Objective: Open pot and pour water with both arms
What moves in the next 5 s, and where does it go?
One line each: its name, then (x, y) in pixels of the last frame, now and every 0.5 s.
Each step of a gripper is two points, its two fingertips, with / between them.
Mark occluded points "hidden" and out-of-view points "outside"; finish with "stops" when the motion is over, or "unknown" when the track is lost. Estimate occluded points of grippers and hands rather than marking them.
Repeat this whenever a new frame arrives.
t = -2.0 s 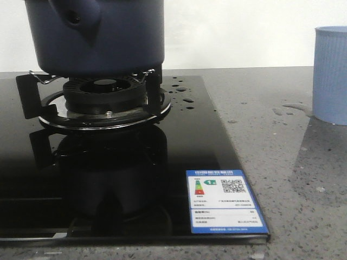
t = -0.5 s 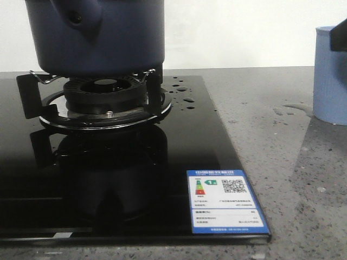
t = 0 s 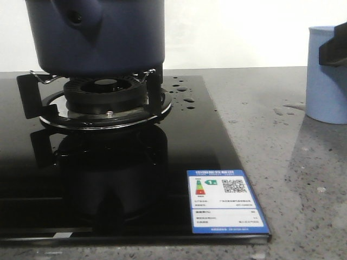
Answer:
light blue ribbed cup: (331, 75) hidden hidden hidden hidden hidden hidden (236, 2) hidden (334, 30) (322, 60)
right gripper: (320, 56)/(329, 50) outside outside outside outside outside outside outside outside (335, 3)/(341, 0) (307, 38)/(317, 34)

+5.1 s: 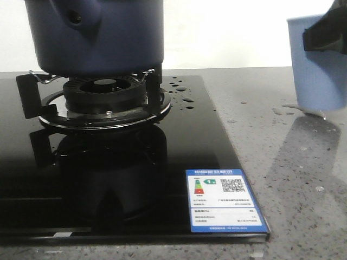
light blue ribbed cup: (320, 63) (316, 70) stops

